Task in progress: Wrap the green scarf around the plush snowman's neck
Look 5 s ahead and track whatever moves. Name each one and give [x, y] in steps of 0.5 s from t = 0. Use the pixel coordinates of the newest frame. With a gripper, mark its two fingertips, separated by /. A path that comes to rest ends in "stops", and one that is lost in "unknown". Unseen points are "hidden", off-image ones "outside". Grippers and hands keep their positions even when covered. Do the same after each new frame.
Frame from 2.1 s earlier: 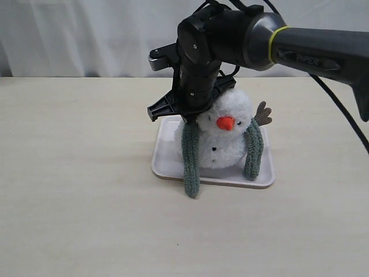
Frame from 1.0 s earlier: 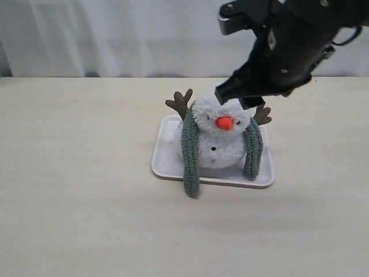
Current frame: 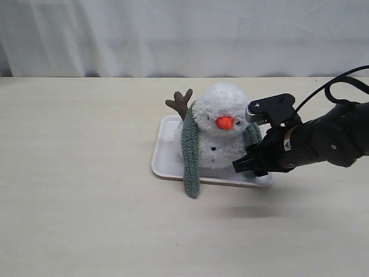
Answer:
green knitted scarf: [217, 147] [217, 147] [220, 147] [216, 154] [210, 161] [209, 160] [210, 158] stops
white plush snowman: [219, 126] [219, 126] [219, 127] [219, 131] [218, 135] [218, 135] [218, 133] [218, 133] [218, 133] stops
robot's right gripper: [245, 164]/[269, 156] [245, 168]/[267, 160] [264, 165]/[266, 164] [248, 178]/[250, 178] [234, 200]/[236, 200] [221, 199]/[234, 193] [195, 215]/[216, 208] [169, 191]/[194, 178] [176, 186]/[202, 174] [176, 184]/[189, 179] [177, 185]/[178, 184]

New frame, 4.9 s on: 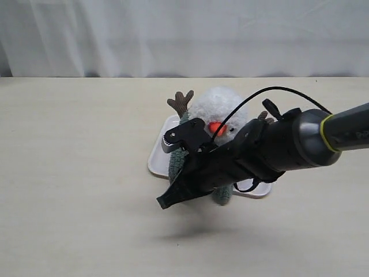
green knitted scarf: [211, 158] [219, 156] [222, 155] [221, 158] [218, 159] stops
robot's right gripper: [176, 187]/[178, 186] [209, 187]/[210, 185] [221, 188]/[223, 187] [220, 197]/[225, 193] [210, 211]/[233, 194] [208, 202]/[239, 187] [225, 191]/[238, 185] [235, 152]/[237, 151] [308, 158]/[333, 159] [279, 171]/[302, 174] [267, 170]/[282, 172]

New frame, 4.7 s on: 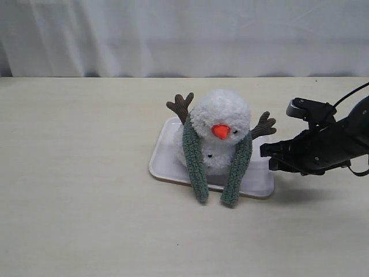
green knitted scarf: [216, 159] [218, 160] [220, 161] [216, 162] [212, 164] stops
white plush snowman: [217, 133] [218, 134] [218, 135] [214, 137] [209, 140] stops
white rectangular tray: [212, 158] [213, 159] [214, 160] [210, 162] [206, 165] stops
robot's right gripper: [270, 166]/[291, 169] [266, 173]/[281, 175] [267, 173]/[276, 174] [269, 170]/[274, 171] [259, 171]/[265, 171] [266, 158]/[286, 157] [297, 132]/[301, 131] [355, 85]/[358, 85] outside stops

